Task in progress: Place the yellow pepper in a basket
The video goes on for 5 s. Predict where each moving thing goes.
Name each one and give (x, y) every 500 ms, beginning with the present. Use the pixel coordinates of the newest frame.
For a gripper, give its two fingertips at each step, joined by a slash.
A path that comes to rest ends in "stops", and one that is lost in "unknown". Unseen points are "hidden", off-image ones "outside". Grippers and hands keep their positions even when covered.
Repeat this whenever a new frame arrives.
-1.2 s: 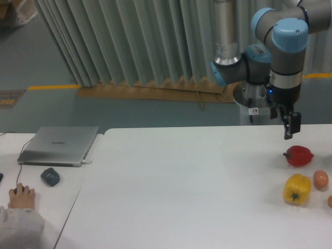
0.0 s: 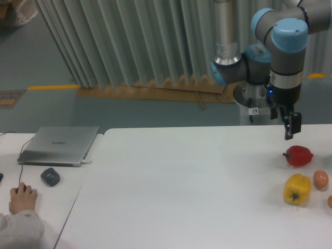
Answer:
gripper: (288, 138)/(274, 120) (290, 138)/(276, 120) (304, 146)/(286, 129) (323, 154)/(291, 146) (314, 171)/(282, 166) (313, 184)/(282, 177) (319, 191)/(288, 183) (317, 191)/(286, 183) (313, 190)/(283, 182) (310, 191)/(288, 185) (308, 189)/(290, 184)

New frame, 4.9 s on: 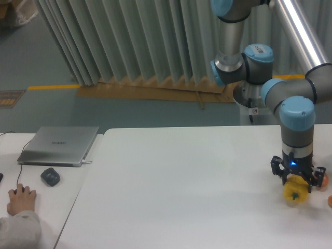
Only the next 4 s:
yellow bell pepper: (296, 188) (298, 174) (311, 163) hidden hidden hidden hidden hidden hidden
gripper: (308, 190)/(290, 185) (308, 174)/(291, 167) (319, 166)/(304, 157) outside outside outside outside outside outside

